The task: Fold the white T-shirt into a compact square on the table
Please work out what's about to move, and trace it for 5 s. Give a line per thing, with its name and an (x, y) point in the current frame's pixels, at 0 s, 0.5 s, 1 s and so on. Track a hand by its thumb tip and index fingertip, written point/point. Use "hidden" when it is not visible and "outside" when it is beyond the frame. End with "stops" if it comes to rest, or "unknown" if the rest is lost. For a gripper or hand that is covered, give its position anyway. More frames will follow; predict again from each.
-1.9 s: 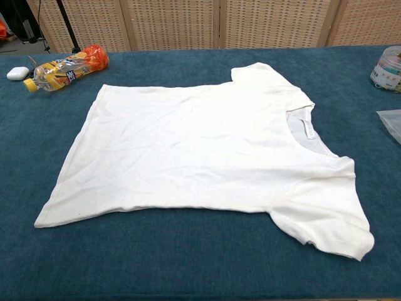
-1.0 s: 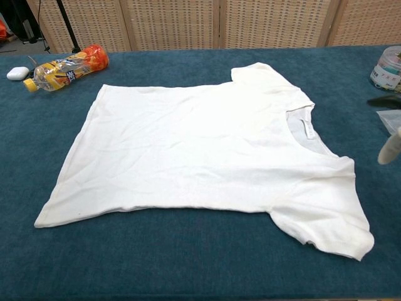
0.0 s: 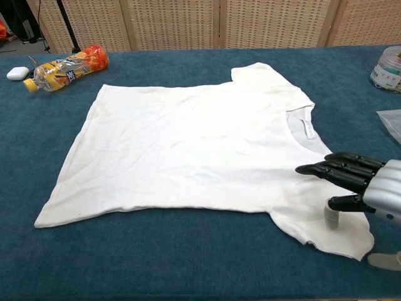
white T-shirt: (207, 152) (206, 152) (206, 152) (206, 151) (206, 151) (206, 150) (206, 149) (206, 149) (206, 150) (202, 159) (195, 194)
left robot hand: outside outside outside (3, 213)/(36, 168) (23, 227)/(53, 184) (40, 226)/(65, 193) (47, 219)/(66, 197) (51, 208)/(58, 204) (51, 209)/(57, 205) (18, 219)/(23, 214) (0, 279)/(0, 273)
right robot hand: (369, 258)/(333, 228) (353, 244)/(333, 229) (344, 231)/(335, 226) (345, 224)/(337, 219) (348, 218)/(340, 213) (349, 213)/(341, 208) (350, 211)/(343, 206) (350, 211)/(343, 206) (348, 218)/(338, 213) (363, 237)/(350, 233) (395, 300)/(378, 300)

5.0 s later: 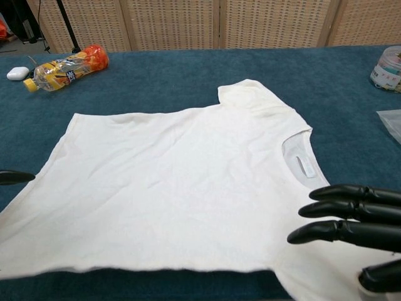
white T-shirt: (195, 194) (194, 199) (198, 176) (193, 157) (185, 142) (183, 138) stops
left robot hand: (0, 279)/(0, 273) (3, 274)/(3, 268) (16, 184)/(21, 179) (39, 124)/(44, 120) (49, 107)/(52, 102) (59, 112)/(61, 106) (64, 119)/(66, 114) (68, 123)/(74, 99) (55, 107)/(63, 72) (46, 102)/(54, 67) (43, 101)/(50, 67)
right robot hand: (395, 300)/(378, 300) (393, 279)/(381, 279) (356, 170)/(346, 171) (306, 104)/(299, 101) (289, 84)/(283, 81) (287, 89)/(282, 83) (285, 95)/(281, 88) (285, 96)/(280, 89) (281, 91)/(276, 84) (268, 84)/(264, 77) (256, 81)/(251, 74)

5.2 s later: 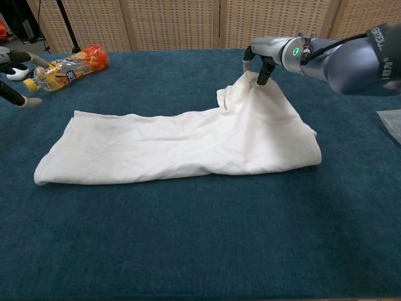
white T-shirt: (184, 135) (184, 136) (184, 136) (184, 136) (184, 136) (184, 136) (184, 136) (184, 136) (182, 136) (154, 133) (107, 128)
left robot hand: (41, 101)/(48, 66) (35, 99)/(42, 64) (25, 99)/(36, 63) (26, 105)/(40, 69) (48, 115)/(61, 80) (71, 122)/(82, 98) (77, 126)/(81, 111) (75, 128)/(74, 117) (73, 125)/(70, 118) outside outside
right robot hand: (252, 80)/(246, 73) (258, 81)/(241, 35) (324, 85)/(300, 17) outside outside outside outside outside outside outside (400, 116)/(396, 43)

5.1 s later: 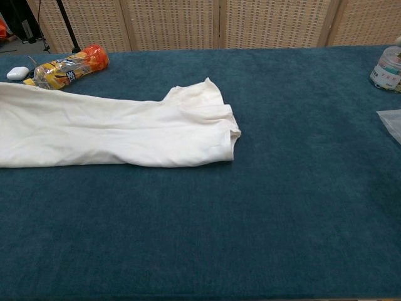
white T-shirt: (98, 127) (38, 122) (45, 124) (69, 120) (94, 120) (103, 123) stops
left robot hand: outside outside outside (39, 57)/(42, 48) (91, 63)/(92, 54) (126, 83)/(128, 73) (138, 89)/(145, 54) (97, 81)/(111, 37) (59, 91)/(75, 59) (63, 110)/(81, 85) (73, 112)/(87, 94)

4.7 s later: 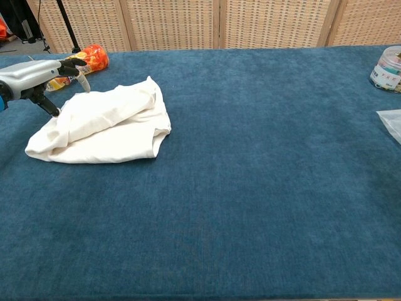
left robot hand: (70, 115)/(88, 91) (75, 110)/(86, 95) (82, 94)/(89, 82) (98, 94)/(106, 84) (118, 115)/(134, 101) (123, 127)/(160, 93) (127, 111)/(155, 57) (149, 119)/(174, 69) (159, 121)/(183, 73) (138, 95)/(155, 34) outside

